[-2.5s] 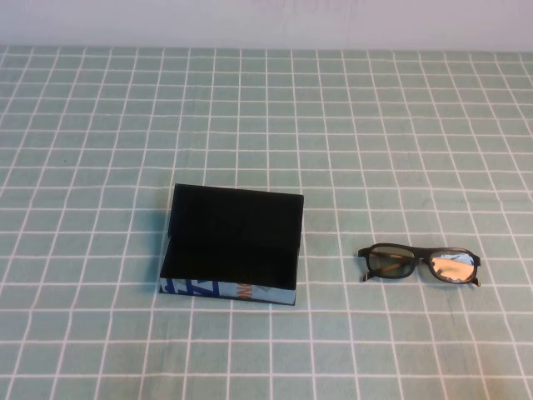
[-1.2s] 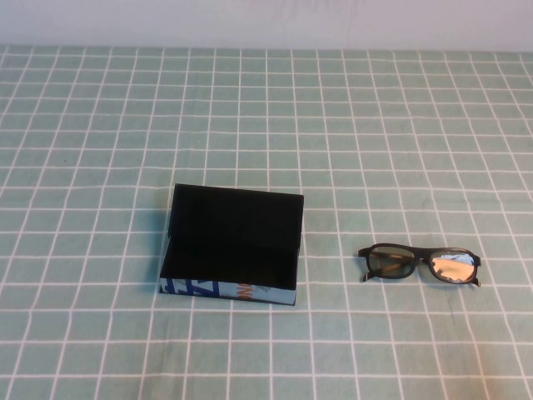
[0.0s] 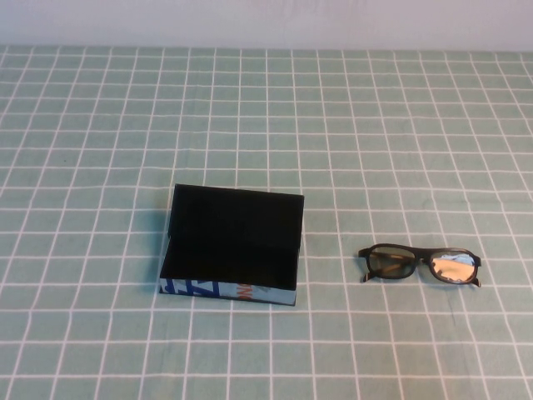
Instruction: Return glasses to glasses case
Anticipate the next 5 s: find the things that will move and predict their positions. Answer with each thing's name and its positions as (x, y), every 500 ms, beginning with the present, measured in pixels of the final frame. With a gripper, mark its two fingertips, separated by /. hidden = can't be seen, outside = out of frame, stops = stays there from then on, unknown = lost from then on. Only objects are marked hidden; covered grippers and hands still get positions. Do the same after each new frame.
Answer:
black-framed glasses: (420, 264) (420, 264) (420, 264) (420, 264) (420, 264) (420, 265) (420, 265) (408, 230) (337, 193) (254, 223) (229, 254)
robot's right gripper: outside outside outside (500, 156)/(500, 156) (424, 223)/(425, 221) (419, 249)/(426, 230) (416, 273)/(420, 257) (399, 241)/(399, 240) (355, 163)/(356, 162) (214, 230)/(215, 228) (227, 246)/(227, 244)

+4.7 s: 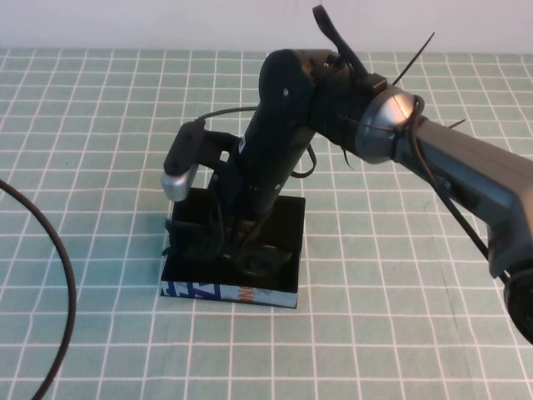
black-framed glasses: (227, 249) (230, 257) (233, 266) (234, 271) (234, 272) (234, 272) (234, 272) (234, 272) (234, 272) hidden hidden
black and blue glasses case: (232, 244) (232, 244) (232, 244) (232, 244) (234, 249) (235, 252) (235, 252) (235, 252) (232, 249) (230, 258) (228, 270)
robot's left gripper: outside outside outside outside (142, 295)/(142, 295) (215, 313)/(215, 313) (209, 304)/(209, 304) (207, 301)/(207, 301) (206, 300)/(206, 300) (206, 299)/(206, 299) (209, 306)/(209, 306)
robot's right gripper: (219, 246)/(219, 244) (227, 248)/(227, 246) (222, 251)/(223, 245) (215, 224)/(215, 223) (241, 166)/(241, 166) (281, 159)/(281, 159) (278, 194)/(278, 194) (253, 189)/(253, 189) (229, 203)/(229, 203) (237, 236)/(237, 236) (211, 271)/(211, 271)

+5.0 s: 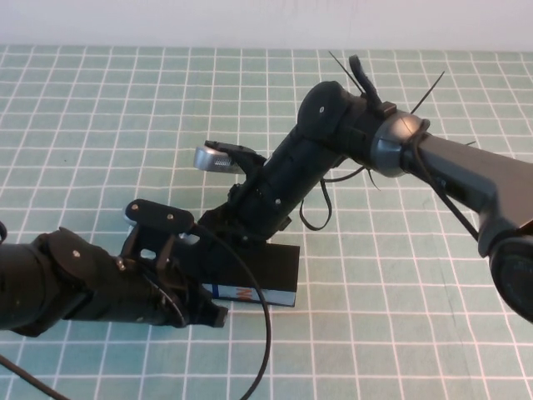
robot's left gripper: (209, 306)/(209, 306) (222, 351)/(222, 351) (55, 286)/(55, 286) outside outside outside outside outside outside outside outside
robot's right gripper: (211, 271)/(211, 271) (229, 216)/(229, 216) (280, 134)/(280, 134) outside outside outside outside stops

